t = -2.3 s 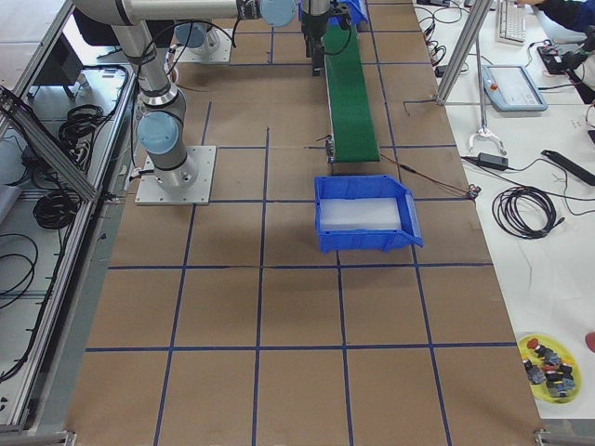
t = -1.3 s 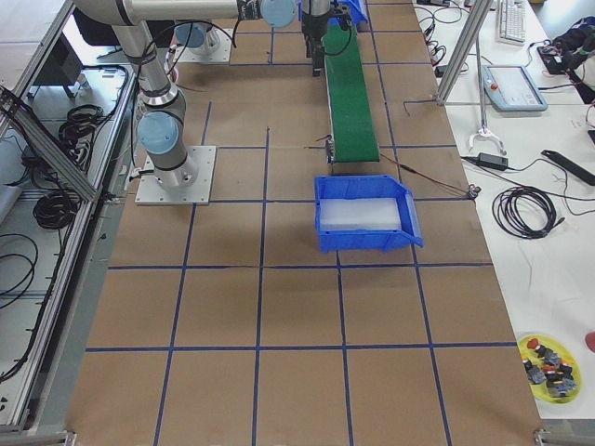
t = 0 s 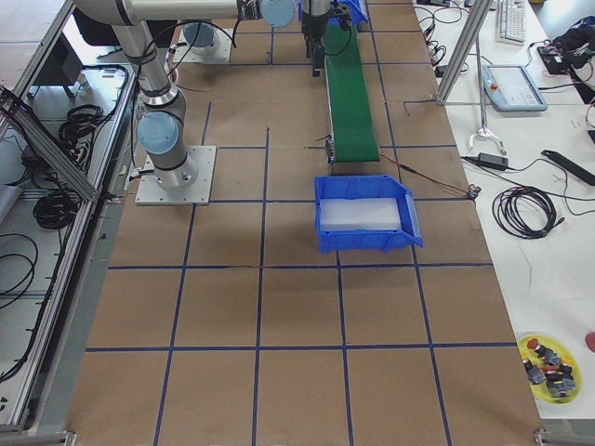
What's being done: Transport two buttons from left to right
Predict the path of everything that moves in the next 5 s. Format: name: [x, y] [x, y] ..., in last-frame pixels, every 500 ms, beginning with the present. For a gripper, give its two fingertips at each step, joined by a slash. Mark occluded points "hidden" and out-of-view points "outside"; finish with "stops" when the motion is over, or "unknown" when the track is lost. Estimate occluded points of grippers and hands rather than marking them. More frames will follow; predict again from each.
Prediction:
robot's left gripper: outside outside outside outside outside/[315, 5] [314, 6]/[315, 15] [312, 11]/[313, 20] [312, 15]/[313, 19] [316, 6]/[317, 10] outside outside

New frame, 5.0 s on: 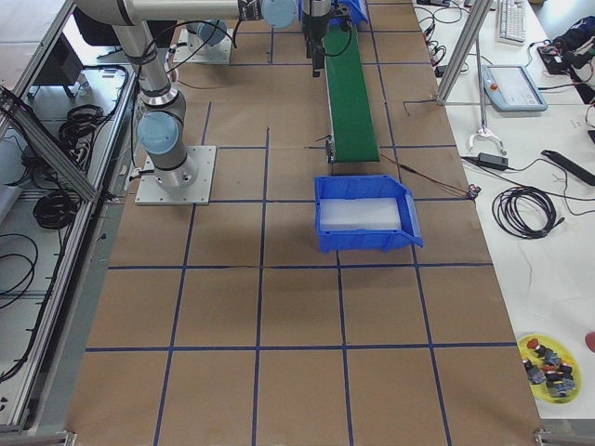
yellow-capped push button: hidden hidden hidden hidden hidden [341, 37] [342, 40] [342, 43] [342, 46] [343, 49] [343, 52]
robot's left gripper: outside [335, 1]/[335, 6] [334, 24]/[333, 29] [335, 38]/[334, 43] [338, 37]/[338, 43] [340, 33]/[340, 41] [342, 10]/[342, 21] outside/[337, 3] outside outside outside

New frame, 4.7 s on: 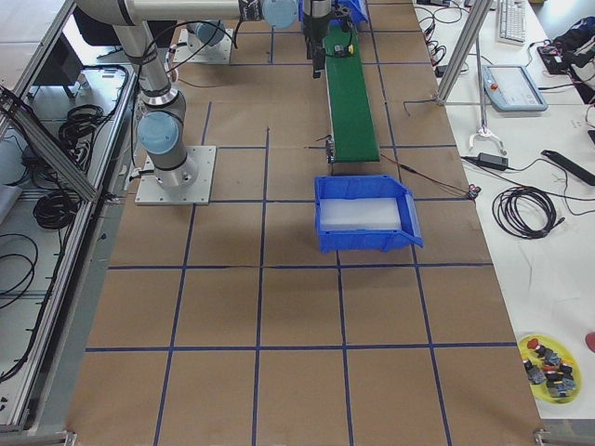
yellow-capped push button: [343, 50] [343, 54] [344, 57] [345, 61] [345, 64] [346, 66] [346, 69] [346, 72] [347, 75] [348, 78] [348, 81]
robot's left gripper: outside outside outside outside/[333, 6] [331, 7]/[332, 16] [332, 9]/[333, 18] [333, 12]/[334, 16] [334, 0]/[335, 5] outside outside outside

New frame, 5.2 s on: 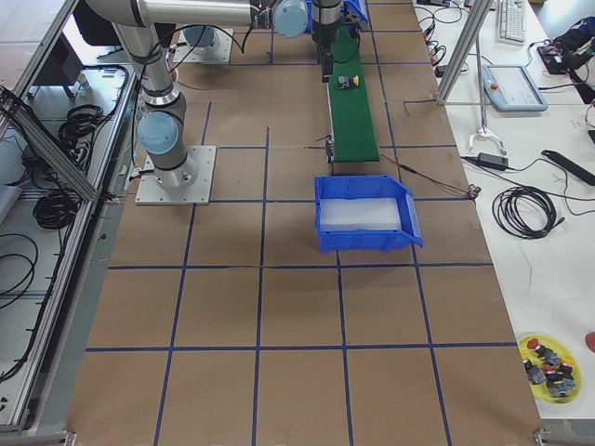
yellow-capped push button: [348, 82] [349, 85] [349, 89] [350, 93] [351, 97] [351, 101] [352, 104] [352, 108] [353, 113] [357, 119] [362, 124]
robot's left gripper: [333, 1]/[333, 5] [335, 19]/[335, 24] [339, 28]/[339, 33] [340, 31]/[340, 36] [344, 20]/[343, 30] outside/[340, 9] outside outside outside stops
robot's right gripper: [321, 65]/[325, 82] [323, 66]/[327, 83] [323, 66]/[327, 83] [330, 70]/[334, 87] [346, 80]/[350, 97] [350, 78]/[355, 97] [356, 94]/[360, 112] [356, 101]/[358, 118] [353, 103]/[354, 120] [350, 111]/[351, 128] [354, 121]/[355, 129]

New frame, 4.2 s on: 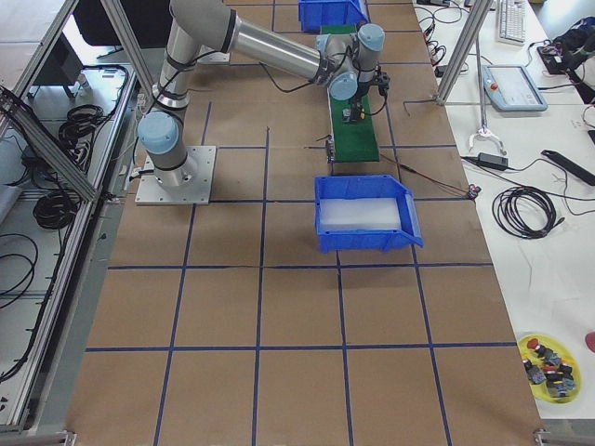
yellow-capped push button: [353, 115] [358, 120] [364, 126] [368, 134] [362, 163] [357, 192] [351, 215] [345, 219] stops
red-capped push button: hidden hidden hidden hidden hidden hidden [345, 68] [346, 71] [346, 74] [346, 78] [347, 82]
robot's right gripper: [351, 105]/[352, 122] [350, 114]/[351, 129] [359, 122]/[359, 129] [364, 129]/[365, 138] [360, 176]/[361, 186] [355, 201]/[357, 212] [346, 215]/[348, 226] [340, 218]/[341, 228] [338, 217]/[338, 228] [345, 205]/[348, 228] [356, 182]/[360, 205]

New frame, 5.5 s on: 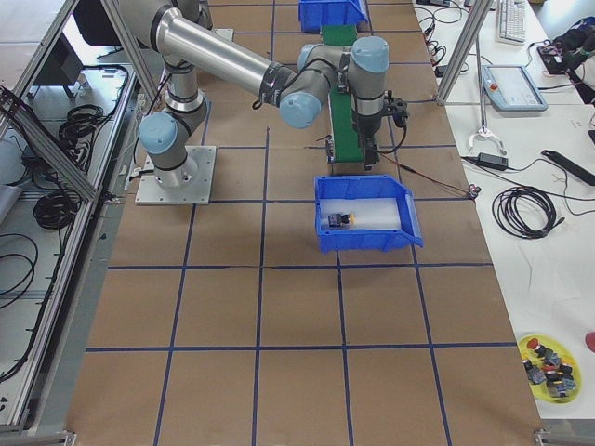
red-capped push button: [348, 86] [349, 91] [350, 96] [350, 99] [351, 103] [351, 107] [352, 111] [353, 115] [353, 119] [359, 124] [365, 128]
robot's right gripper: [362, 143]/[367, 164] [355, 93]/[357, 111] [354, 88]/[356, 105] [354, 92]/[356, 108] [350, 95]/[351, 111] [344, 96]/[343, 114] [351, 95]/[351, 112] [355, 103]/[355, 120] [354, 112]/[354, 127] [349, 120]/[350, 128] [355, 119]/[355, 127]

